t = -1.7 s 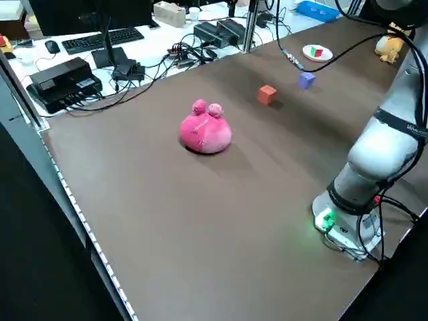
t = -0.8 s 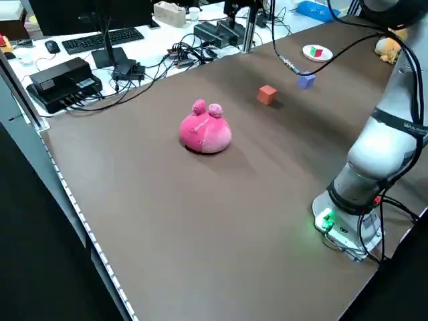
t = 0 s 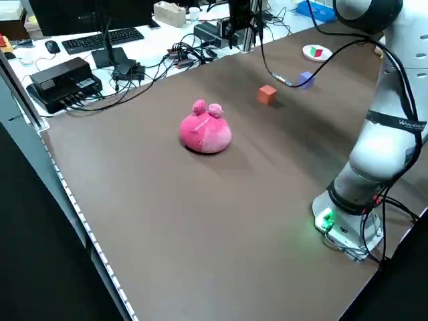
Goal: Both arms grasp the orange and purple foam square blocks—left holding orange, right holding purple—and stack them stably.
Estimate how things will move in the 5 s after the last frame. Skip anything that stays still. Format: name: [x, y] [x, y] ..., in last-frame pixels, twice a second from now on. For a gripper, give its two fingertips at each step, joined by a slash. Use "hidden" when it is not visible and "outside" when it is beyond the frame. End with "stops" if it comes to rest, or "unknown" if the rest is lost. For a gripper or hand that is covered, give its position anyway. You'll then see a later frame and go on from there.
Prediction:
purple foam block: [306, 80] [306, 80] [306, 80] [306, 80] [306, 80] [306, 80] [306, 80] [306, 76] [307, 72] [308, 68] hidden
left gripper: [231, 48]/[255, 44] [235, 50]/[256, 46] [239, 51]/[257, 47] [243, 56]/[260, 55] [247, 62]/[264, 64] [251, 69]/[267, 73] [257, 77]/[273, 83] [259, 81]/[275, 87] [261, 84]/[276, 90] [262, 87]/[277, 93] [263, 90]/[276, 96]
right gripper: outside outside outside outside outside [302, 72]/[317, 78] [301, 76]/[314, 81] [302, 73]/[314, 78] [302, 68]/[314, 74] [303, 63]/[314, 69] [304, 54]/[315, 60]

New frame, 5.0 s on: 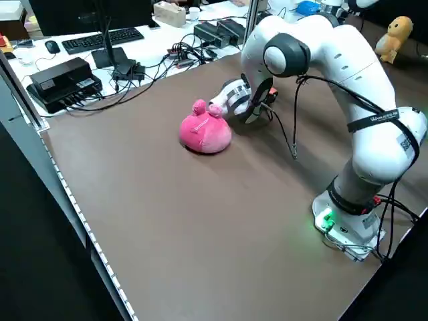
orange foam block: [269, 94] [269, 93] [268, 92] [273, 89] [289, 84] [298, 82] [301, 82] stops
left gripper: [263, 90]/[276, 96] [263, 89]/[275, 96] [263, 88]/[275, 95] [268, 85]/[279, 93] [283, 81]/[294, 88] [292, 78]/[303, 86] [295, 79]/[306, 86] stops
right gripper: [304, 54]/[315, 60] [303, 54]/[315, 60] [303, 54]/[314, 60] [303, 54]/[314, 60] [303, 54]/[314, 60] [303, 54]/[314, 60] [303, 55]/[314, 61] [303, 56]/[314, 62] [303, 58]/[314, 64] [302, 61]/[314, 67] [302, 63]/[313, 69]

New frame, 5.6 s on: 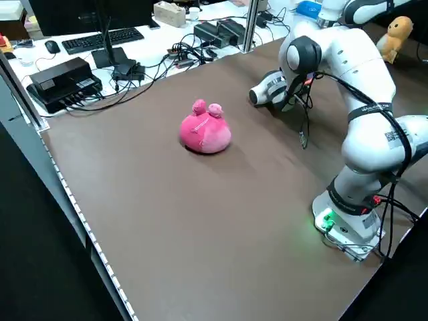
left gripper: [297, 79]/[308, 86] [297, 79]/[308, 86] [297, 79]/[308, 86] [297, 79]/[308, 86] [297, 79]/[308, 86] [295, 78]/[308, 88] [294, 78]/[308, 89] [290, 77]/[305, 88] [286, 76]/[301, 86] [282, 74]/[297, 84] [279, 68]/[294, 76]
right gripper: [302, 66]/[313, 72] [301, 67]/[313, 73] [301, 68]/[312, 74] [301, 68]/[312, 74] [301, 68]/[312, 74] [300, 68]/[314, 75] [298, 67]/[315, 75] [298, 65]/[316, 74] [299, 63]/[316, 72] [299, 60]/[316, 69] [301, 49]/[319, 58]

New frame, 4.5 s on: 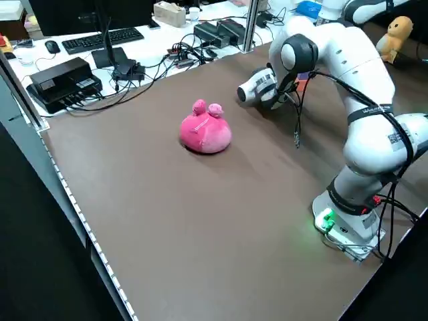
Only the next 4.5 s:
left gripper: [282, 75]/[298, 85] [279, 68]/[295, 77] [276, 62]/[291, 69] [270, 60]/[287, 62] [262, 60]/[281, 56] [254, 60]/[275, 51] [237, 47]/[261, 39] [234, 34]/[259, 28] [233, 24]/[259, 20] [233, 20]/[259, 17]
right gripper: [299, 61]/[316, 70] [301, 50]/[319, 58] [303, 39]/[321, 47] outside outside outside outside outside outside outside

